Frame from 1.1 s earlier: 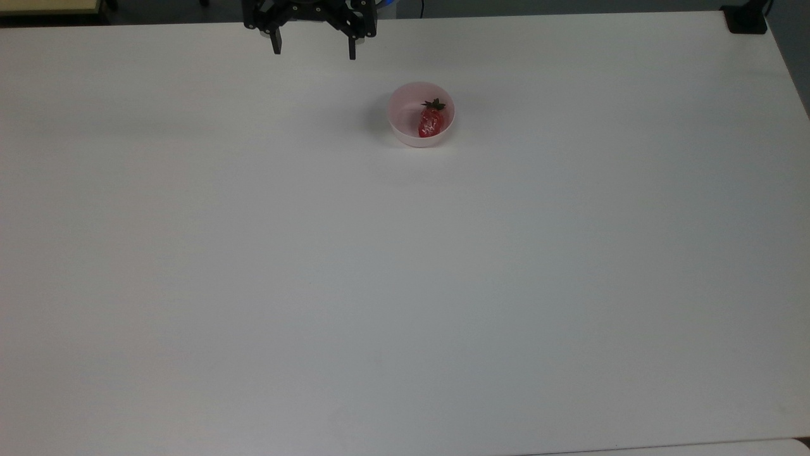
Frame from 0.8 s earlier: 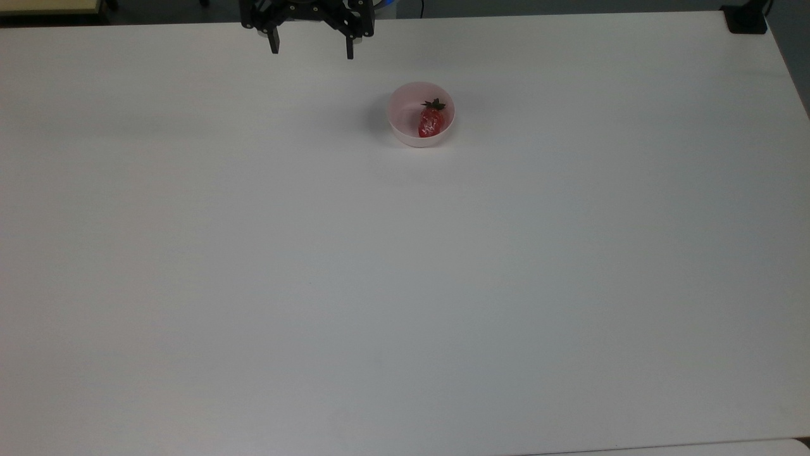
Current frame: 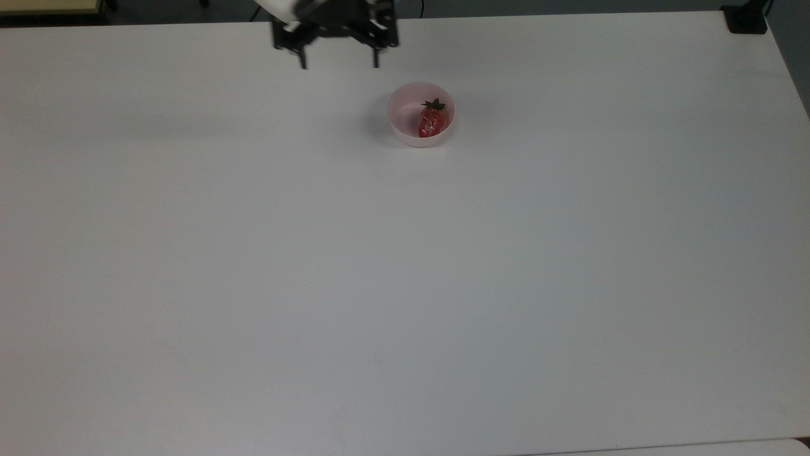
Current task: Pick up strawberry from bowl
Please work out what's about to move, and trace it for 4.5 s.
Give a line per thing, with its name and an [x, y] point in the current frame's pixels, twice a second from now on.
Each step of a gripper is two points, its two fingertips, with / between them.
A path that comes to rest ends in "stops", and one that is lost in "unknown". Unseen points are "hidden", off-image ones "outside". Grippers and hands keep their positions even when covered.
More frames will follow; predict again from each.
red strawberry: [432, 120] [432, 120] [432, 120] [439, 123] [436, 124] [443, 108] [444, 146] [445, 216] [454, 224] [454, 224]
gripper: [308, 65]/[375, 66] [396, 86]/[444, 78] [414, 110]/[454, 105] [422, 123]/[456, 120] [426, 123]/[447, 121] [432, 106]/[455, 102] [429, 151]/[455, 144] [430, 219]/[453, 212] [413, 218]/[470, 206] [354, 64]/[421, 60]

